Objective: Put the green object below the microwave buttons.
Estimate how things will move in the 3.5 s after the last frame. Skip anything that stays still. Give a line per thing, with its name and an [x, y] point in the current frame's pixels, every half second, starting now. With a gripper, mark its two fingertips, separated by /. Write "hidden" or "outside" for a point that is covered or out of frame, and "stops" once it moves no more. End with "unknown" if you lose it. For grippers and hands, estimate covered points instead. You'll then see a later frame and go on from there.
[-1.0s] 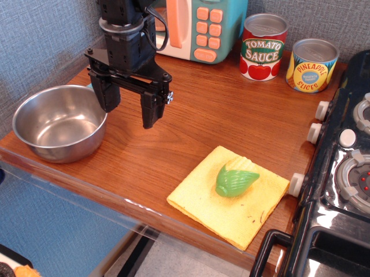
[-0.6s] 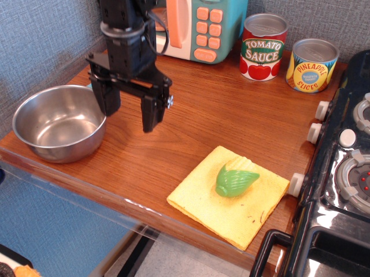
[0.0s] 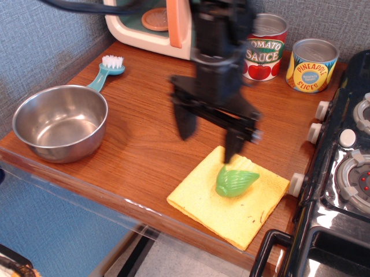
green and yellow toy corn: [235, 177] [235, 177] [232, 176] [231, 147] [195, 78] [183, 90] [191, 99] [191, 99]
black robot gripper: [185, 139]/[228, 162] [208, 170]/[251, 191] [208, 184]/[245, 199] [210, 154]/[246, 168] [176, 88]/[208, 93] [164, 98]/[195, 104] [170, 104]/[205, 113] [159, 65]/[199, 72]

